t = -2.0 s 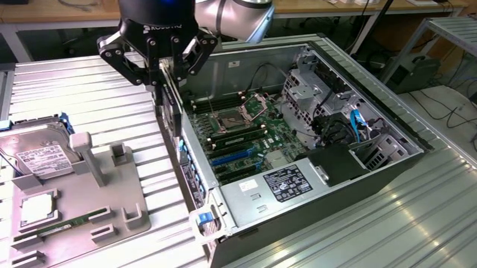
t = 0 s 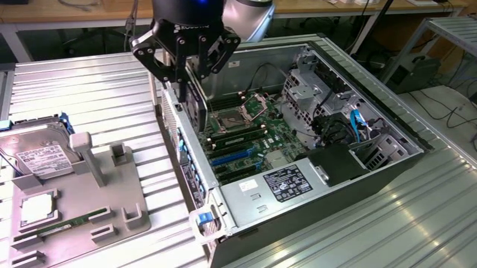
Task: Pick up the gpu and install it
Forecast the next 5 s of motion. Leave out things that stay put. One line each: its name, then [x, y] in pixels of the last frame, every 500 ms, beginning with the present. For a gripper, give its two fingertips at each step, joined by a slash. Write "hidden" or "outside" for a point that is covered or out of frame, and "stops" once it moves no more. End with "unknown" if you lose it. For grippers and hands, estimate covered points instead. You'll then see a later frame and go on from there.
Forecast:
graphics card: [192, 96] [198, 95] [204, 94] [210, 94] [215, 93] [221, 92] [226, 91] [232, 90] [237, 90] [243, 89] [247, 88]
gripper: [194, 96]/[182, 99] [200, 95]/[188, 98] [206, 94]/[194, 97] [211, 94]/[199, 96] [215, 93]/[204, 95] [220, 92]/[209, 95] [225, 91]/[215, 94] [230, 91]/[220, 93] [234, 90]/[224, 92] [241, 89]/[231, 91] [246, 88]/[236, 90]

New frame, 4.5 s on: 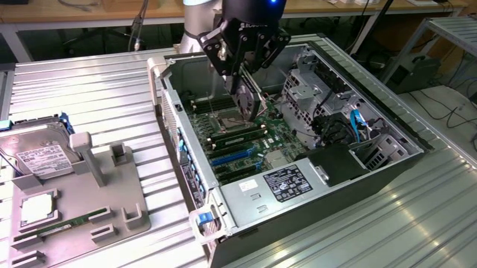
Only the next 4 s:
graphics card: [243, 89] [247, 88] [251, 88] [255, 88] [259, 87] [264, 87] [268, 87] [272, 87] [274, 87]
gripper: [241, 89]/[231, 91] [246, 88]/[236, 90] [250, 88]/[240, 90] [253, 87]/[243, 89] [257, 87]/[247, 89] [261, 86]/[251, 88] [265, 86]/[256, 88] [269, 85]/[260, 87] [273, 85]/[263, 87]

